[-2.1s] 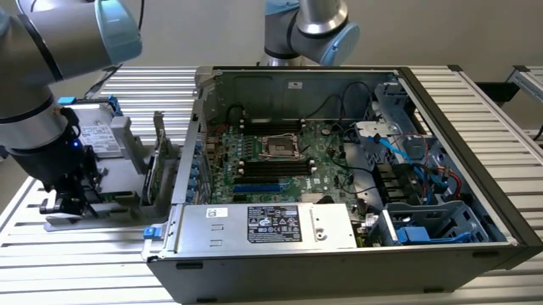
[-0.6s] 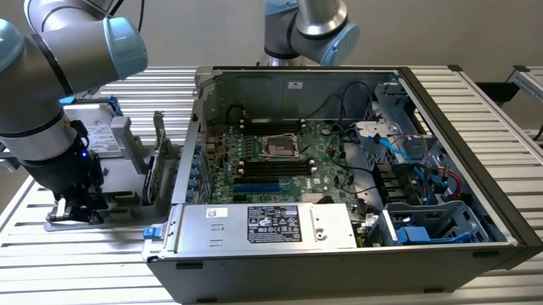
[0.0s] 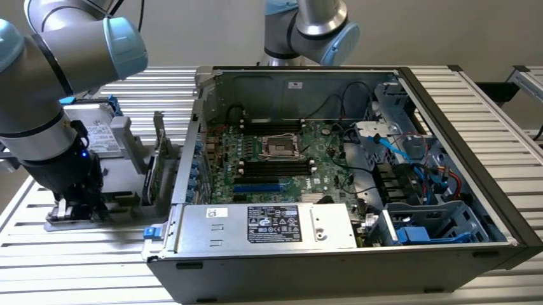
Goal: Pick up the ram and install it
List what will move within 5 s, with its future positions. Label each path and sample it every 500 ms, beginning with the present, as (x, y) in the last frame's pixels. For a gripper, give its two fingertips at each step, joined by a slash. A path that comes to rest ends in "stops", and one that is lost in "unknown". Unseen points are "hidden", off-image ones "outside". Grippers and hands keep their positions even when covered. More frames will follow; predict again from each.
green RAM stick: (91, 213) (91, 213) (91, 213) (91, 213) (90, 212) (89, 211) (88, 209) (86, 204) (84, 199) (81, 194) (83, 188)
gripper: (100, 210)/(96, 221) (99, 213)/(97, 219) (98, 215)/(97, 217) (98, 215)/(97, 217) (98, 215)/(98, 217) (97, 213)/(96, 215) (94, 209)/(94, 211) (92, 206)/(91, 207) (88, 200)/(87, 202) (87, 194)/(86, 196) (92, 188)/(91, 190)

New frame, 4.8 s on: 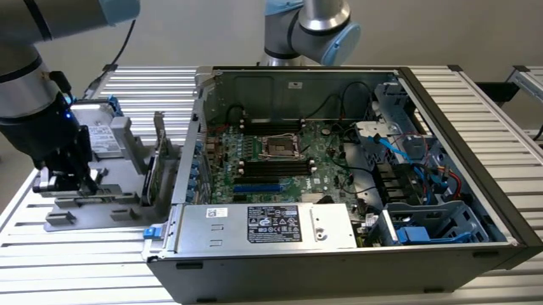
green RAM stick: (80, 191) (88, 185) (95, 178) (100, 171) (106, 164) (112, 156) (116, 150) (120, 144) (132, 138) (148, 132) (164, 127)
gripper: (89, 190)/(88, 192) (97, 184)/(97, 186) (107, 177)/(106, 179) (111, 169)/(111, 171) (118, 162)/(118, 164) (125, 155)/(124, 157) (128, 148)/(127, 150) (131, 142)/(131, 144) (145, 136)/(145, 138) (161, 130)/(161, 132) (177, 126)/(177, 128)

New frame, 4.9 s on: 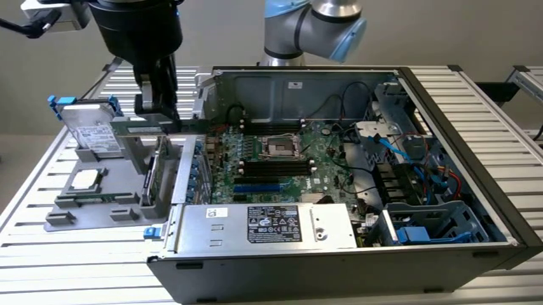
green RAM stick: (160, 127) (177, 125) (194, 123) (211, 123) (227, 125) (241, 126) (255, 127) (269, 128) (275, 129) (277, 131) (278, 133)
gripper: (174, 127)/(174, 128) (190, 124)/(190, 126) (206, 123)/(206, 125) (223, 123)/(223, 125) (239, 125)/(239, 126) (255, 126)/(255, 128) (276, 127)/(276, 129) (283, 125)/(284, 126) (283, 129)/(284, 131) (286, 131)/(286, 132) (286, 133)/(287, 135)

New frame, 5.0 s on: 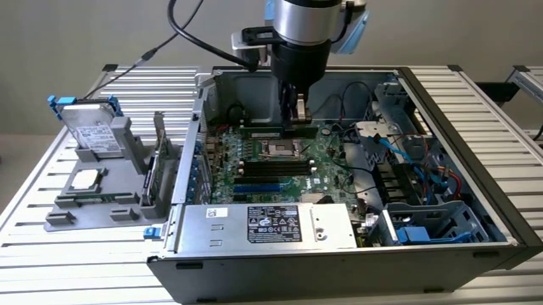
green RAM stick: (278, 133) (279, 135) (279, 138) (280, 141) (280, 142) (279, 145) (279, 147) (279, 150) (279, 153) stops
gripper: (286, 133)/(287, 135) (286, 136)/(287, 137) (287, 138)/(287, 140) (287, 141)/(288, 142) (287, 143)/(288, 145) (287, 145)/(287, 147) (286, 147)/(287, 149) (286, 150)/(286, 151) (286, 153)/(286, 154) stops

